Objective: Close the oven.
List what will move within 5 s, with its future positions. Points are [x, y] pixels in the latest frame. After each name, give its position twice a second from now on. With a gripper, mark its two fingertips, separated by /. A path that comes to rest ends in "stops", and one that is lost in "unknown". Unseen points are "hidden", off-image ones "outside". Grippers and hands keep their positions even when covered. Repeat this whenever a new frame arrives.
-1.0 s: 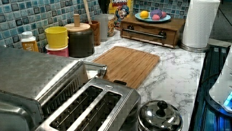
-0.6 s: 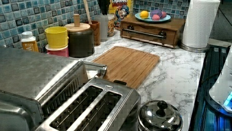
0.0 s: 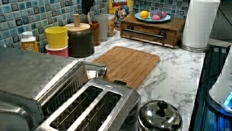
stainless steel oven door: [67, 71] [67, 71] [67, 71] [67, 71] [67, 71] [67, 71] [67, 71] [67, 71] [67, 71] [64, 68] [61, 65]
black robot gripper: [84, 14]/[87, 14] [90, 40]/[92, 41] [91, 64]/[93, 65] [84, 65]/[87, 66] [78, 64]/[80, 65] [78, 63]/[81, 64] [75, 61]/[78, 62] [78, 63]/[81, 63] [80, 64]/[83, 65] [75, 56]/[78, 56] [66, 47]/[69, 48]

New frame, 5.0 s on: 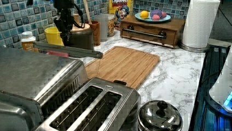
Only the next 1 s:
stainless steel oven door: [61, 65] [52, 64] [50, 64]
black robot gripper: [66, 47]/[69, 48] [44, 55]/[47, 55] [37, 55]/[41, 56]

